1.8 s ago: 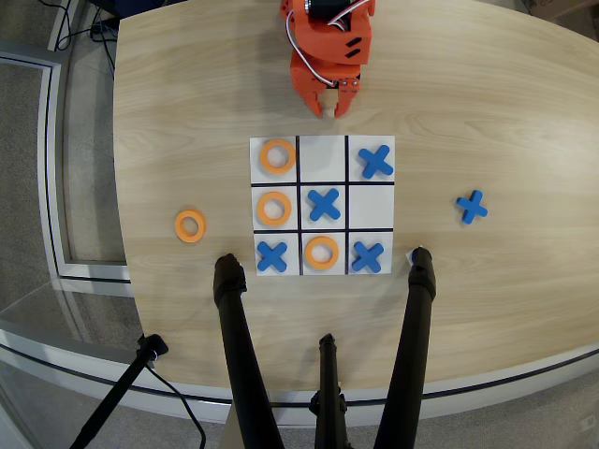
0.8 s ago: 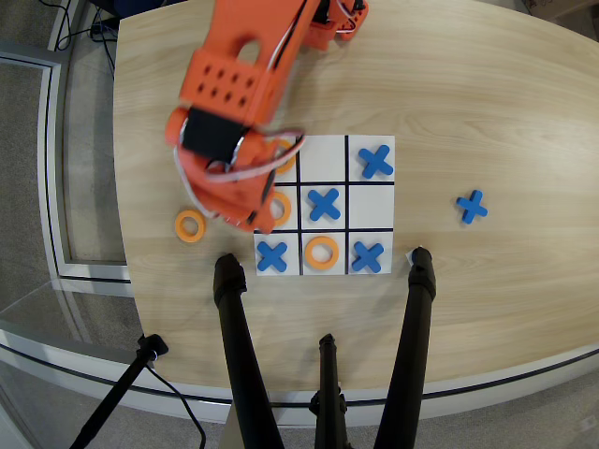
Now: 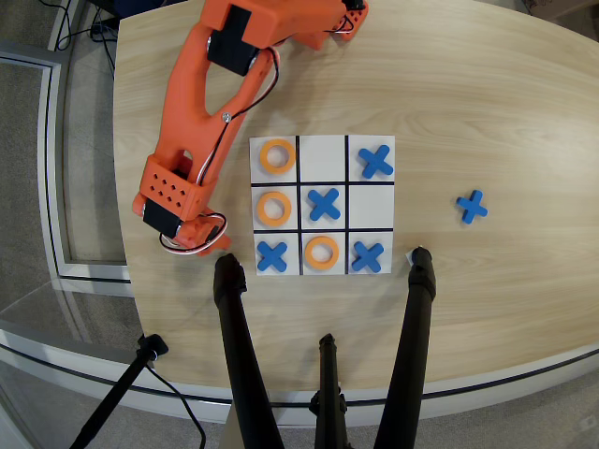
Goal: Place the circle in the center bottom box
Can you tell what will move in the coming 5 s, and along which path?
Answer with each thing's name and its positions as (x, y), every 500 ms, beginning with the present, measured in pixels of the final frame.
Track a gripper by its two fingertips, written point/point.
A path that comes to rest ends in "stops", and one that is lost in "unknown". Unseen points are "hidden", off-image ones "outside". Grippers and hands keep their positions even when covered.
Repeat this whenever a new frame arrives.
orange ring: hidden hidden hidden hidden (187, 231) (181, 205) (185, 205) (190, 205) hidden (294, 158) (323, 149)
gripper: (200, 223)/(226, 243) (193, 236)/(219, 256) (185, 234)/(210, 253) (203, 201)/(228, 221) (191, 231)/(214, 252) (193, 197)/(219, 216) (206, 214)/(212, 219) (206, 215)/(208, 217) (236, 197)/(240, 199) (318, 154)/(323, 155) (337, 152)/(342, 152)

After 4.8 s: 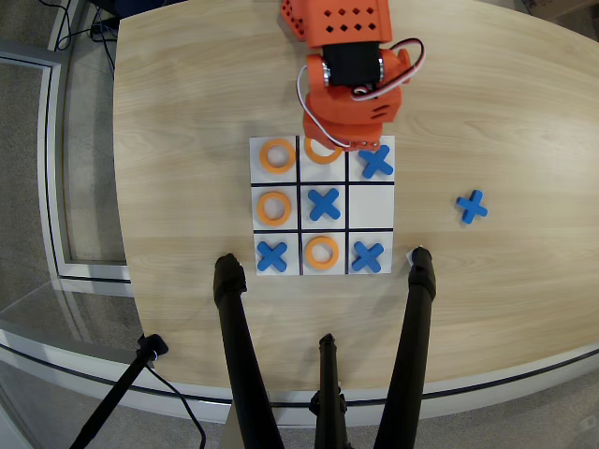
gripper: (336, 146)/(340, 147) (338, 155)/(342, 156) (333, 159)/(337, 160) (333, 157)/(336, 158) (332, 154)/(336, 155) (332, 151)/(350, 155) (324, 213)/(348, 221) (239, 166)/(258, 177) (269, 114)/(272, 116) (244, 68)/(244, 68) (233, 21)/(233, 21)

